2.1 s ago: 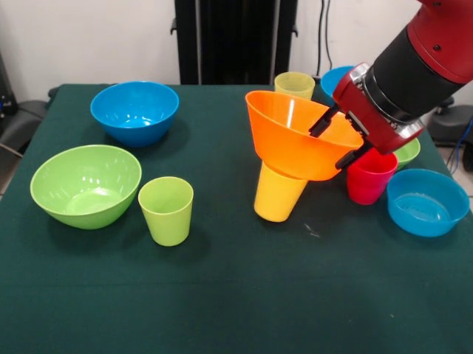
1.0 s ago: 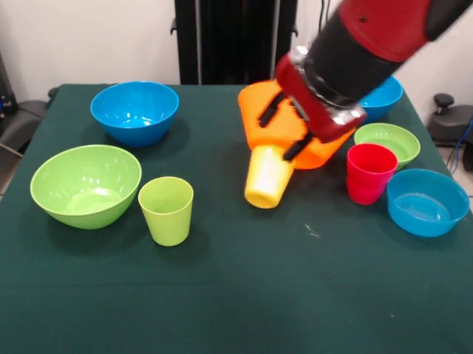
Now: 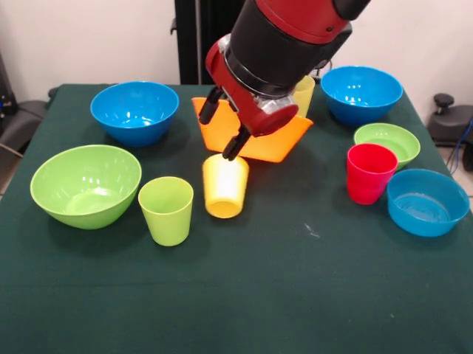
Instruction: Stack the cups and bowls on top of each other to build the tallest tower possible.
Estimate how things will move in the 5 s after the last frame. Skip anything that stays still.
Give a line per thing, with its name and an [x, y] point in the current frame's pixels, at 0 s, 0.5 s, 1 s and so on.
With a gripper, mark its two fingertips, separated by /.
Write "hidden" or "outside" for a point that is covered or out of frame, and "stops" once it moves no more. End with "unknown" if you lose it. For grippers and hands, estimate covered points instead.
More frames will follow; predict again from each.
orange bowl: [252, 130] [220, 140] [215, 147] stops
bright yellow cup: [225, 185] [202, 196] [234, 224] [256, 227] [280, 233] [307, 243] [312, 245] [298, 240] [285, 235] [285, 235] [291, 237]
gripper: [222, 154]/[205, 127] [236, 171]/[217, 146] [253, 192]/[230, 167] [270, 193]/[245, 169] [254, 193]/[230, 169] [244, 188]/[222, 165] [275, 183]/[257, 160] [289, 186]/[273, 162] [299, 187]/[284, 164] [293, 195]/[273, 174] [302, 199]/[278, 180]

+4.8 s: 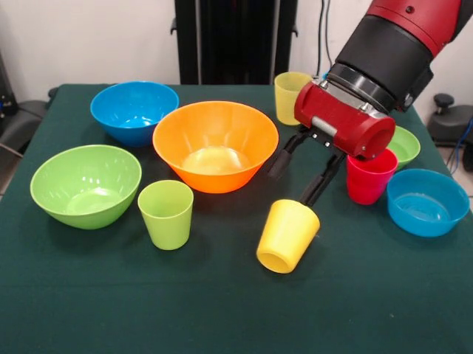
gripper: [299, 199]/[275, 179] [308, 182]/[286, 162] [325, 135]/[306, 116] [338, 144]/[318, 125] [340, 154]/[319, 136] [342, 158]/[319, 140] [341, 159]/[319, 141] [341, 159]/[318, 141] [341, 161]/[318, 143] [341, 172]/[318, 153] [323, 179]/[300, 160]

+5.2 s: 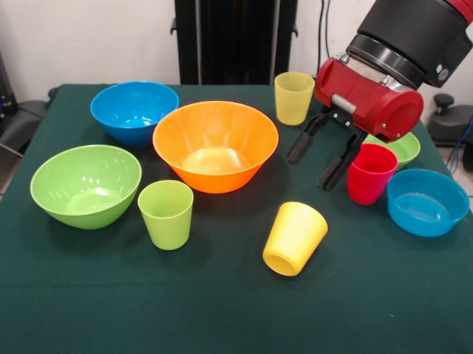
gripper: [317, 182]/[295, 162] [319, 185]/[297, 165] [325, 184]/[303, 164] [322, 183]/[301, 163] [322, 204]/[299, 185] [311, 230]/[289, 211] [310, 241]/[288, 221] [350, 227]/[326, 209] [367, 199]/[343, 181] [295, 190]/[277, 169] [268, 193]/[252, 170]

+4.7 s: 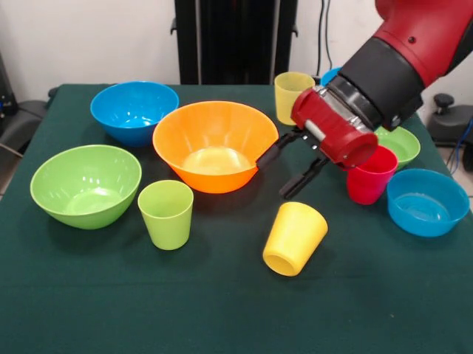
gripper: [278, 192]/[260, 170] [270, 187]/[253, 164] [288, 164]/[272, 141] [302, 148]/[286, 125] [329, 150]/[311, 129] [293, 198]/[274, 178] [270, 175]/[245, 160] [294, 142]/[264, 131] [310, 117]/[277, 108] [323, 111]/[291, 102] [332, 113]/[302, 104]

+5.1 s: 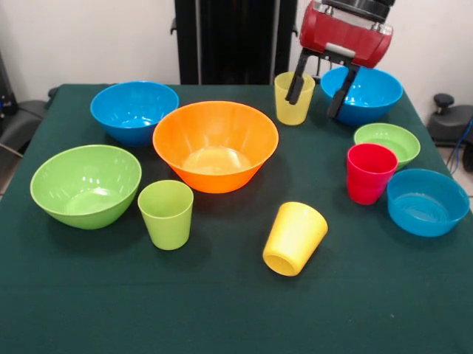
gripper: [330, 115]/[299, 104] [333, 128]/[304, 115] [363, 130]/[334, 118] [387, 130]/[358, 119] [378, 136]/[349, 124] [365, 148]/[339, 135] [368, 153]/[342, 140] [365, 161]/[339, 148] [356, 179]/[330, 166] [354, 181]/[328, 167] [379, 153]/[353, 140]

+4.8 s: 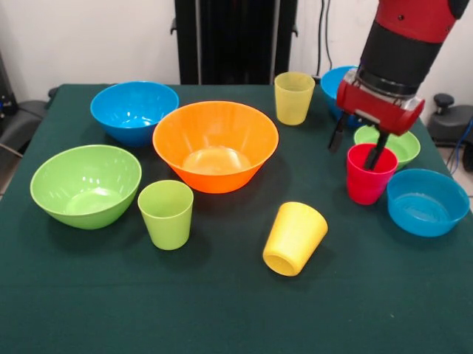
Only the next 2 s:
gripper: [367, 166]/[341, 152] [409, 122]/[380, 109] [423, 106]/[392, 93] [398, 105]/[369, 91] [357, 122]/[328, 107]

